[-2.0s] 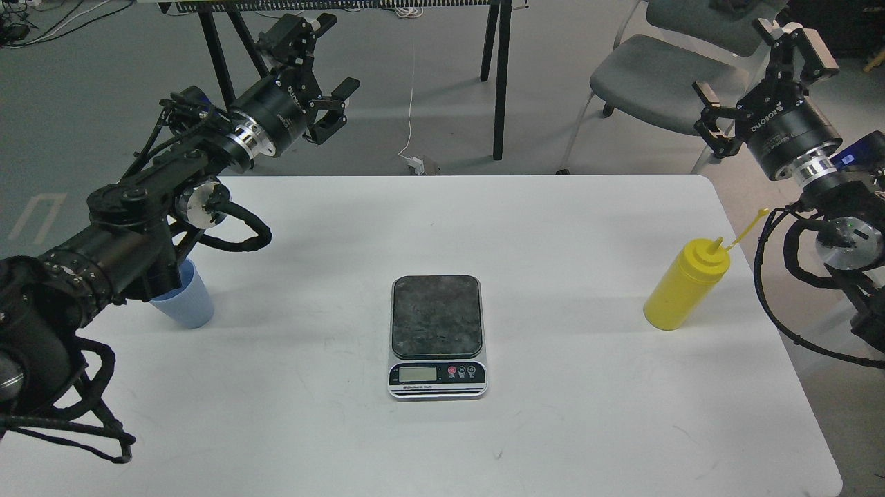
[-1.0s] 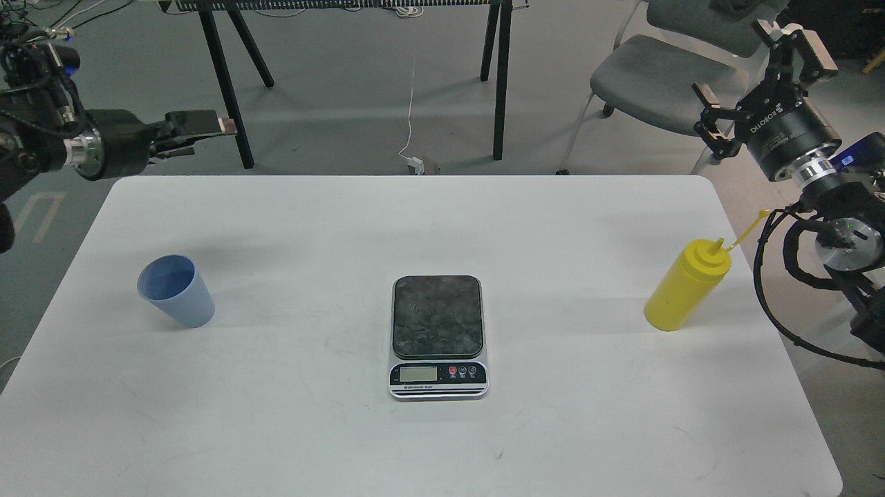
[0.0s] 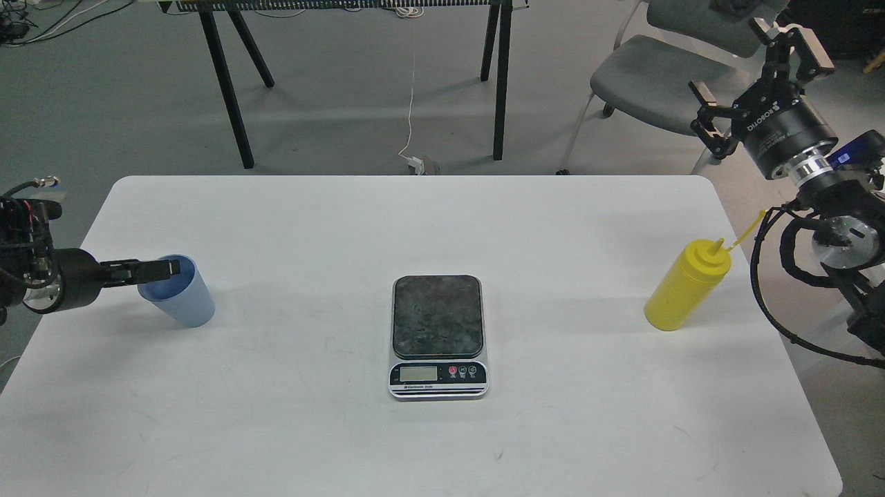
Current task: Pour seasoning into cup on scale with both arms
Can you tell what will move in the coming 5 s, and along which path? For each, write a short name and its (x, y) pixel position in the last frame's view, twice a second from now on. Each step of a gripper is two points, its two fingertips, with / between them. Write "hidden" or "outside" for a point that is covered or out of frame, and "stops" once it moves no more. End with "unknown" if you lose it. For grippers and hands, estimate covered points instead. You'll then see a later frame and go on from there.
blue plastic cup: (177, 291) (177, 291) (238, 284) (339, 269) (435, 257) (430, 288) (446, 308) stops
robot's left gripper: (177, 271)/(130, 274) (158, 289)/(152, 289) (161, 283)/(157, 283) (287, 186)/(283, 184) (429, 241)/(426, 236) (425, 275)/(421, 270) (441, 297)/(435, 288) (469, 268)/(438, 234) outside (239, 7)/(273, 66) (241, 44)/(271, 99)
robot's right gripper: (754, 19)/(698, 76) (753, 21)/(697, 78) (754, 22)/(698, 79) (764, 20)/(706, 77) (779, 16)/(720, 73) (771, 23)/(713, 80) (769, 26)/(712, 83) (768, 31)/(711, 87) outside/(866, 79) outside/(824, 277) (749, 288)/(687, 310)

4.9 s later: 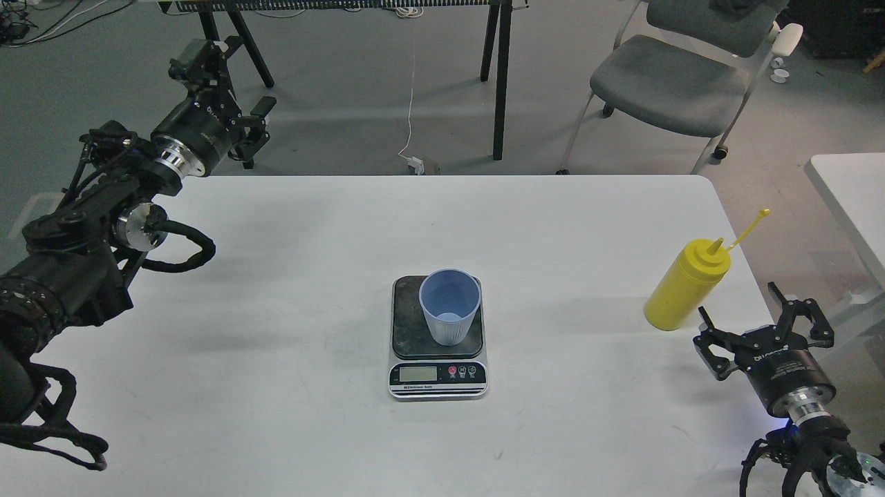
yellow squeeze bottle: (687, 284) (687, 284) (684, 281) (676, 268) (606, 194) (549, 141) (509, 144) (488, 158) (476, 174) (490, 142) (615, 108)
robot's left gripper: (240, 41)/(271, 97) (237, 48)/(267, 103) (245, 54)/(272, 109) (244, 56)/(271, 110) (248, 57)/(274, 111) (254, 58)/(281, 112) stops
robot's right gripper: (770, 286)/(707, 307) (729, 289)/(668, 309) (718, 261)/(658, 281) (690, 231)/(663, 243) (589, 169)/(570, 191) (503, 166)/(510, 176) (471, 190)/(484, 189) (462, 213)/(475, 205) (457, 225)/(471, 215) (453, 212)/(467, 203) (614, 85)/(597, 110)

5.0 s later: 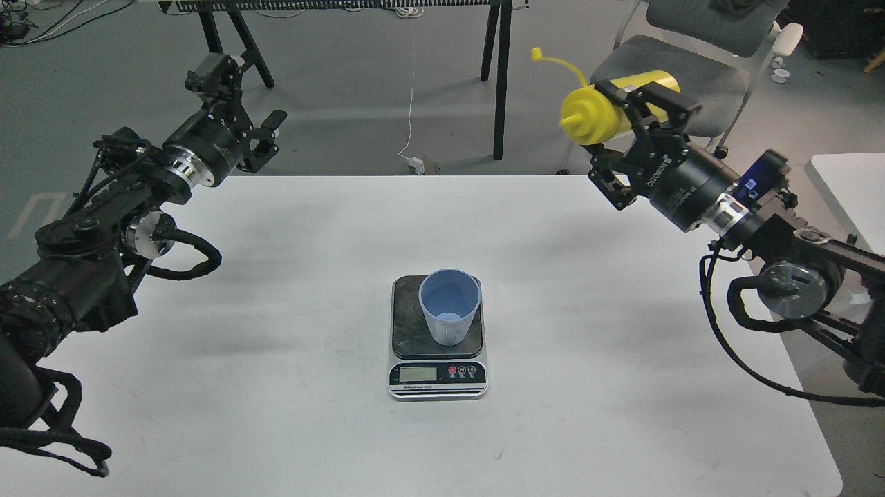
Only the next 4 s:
yellow squeeze bottle: (618, 108) (734, 218) (718, 273) (695, 277) (693, 281) (700, 286) stops
robot's left gripper: (256, 56)/(282, 110) (275, 66)/(300, 119) (275, 63)/(300, 116) (277, 62)/(302, 116) (276, 64)/(301, 117) (278, 66)/(302, 119) (281, 65)/(306, 118) (275, 59)/(302, 113) (273, 51)/(301, 106)
robot's right gripper: (620, 84)/(601, 108) (764, 183)/(722, 188) (744, 239)/(706, 239) (715, 245)/(679, 247) (729, 253)/(664, 257) (747, 269)/(681, 273) (787, 312)/(719, 324) outside (786, 7)/(730, 67)

